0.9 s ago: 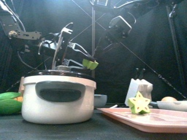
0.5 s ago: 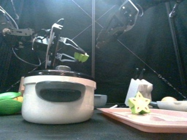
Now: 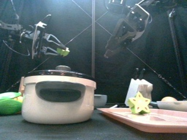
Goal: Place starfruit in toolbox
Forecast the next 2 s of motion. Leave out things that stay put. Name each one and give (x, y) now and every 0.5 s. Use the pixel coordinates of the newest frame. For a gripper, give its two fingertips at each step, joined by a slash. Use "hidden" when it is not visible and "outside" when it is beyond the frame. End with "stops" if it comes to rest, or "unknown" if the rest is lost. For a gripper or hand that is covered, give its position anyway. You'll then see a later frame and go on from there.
green starfruit half: (63, 52) (54, 66) hidden hidden hidden
left gripper: (66, 49)/(61, 55) (56, 65)/(52, 69) (55, 70)/(50, 73) stops
right gripper: (104, 56)/(107, 58) (109, 64)/(112, 65) (109, 66)/(112, 68) (110, 67)/(113, 69) (111, 68)/(114, 70)

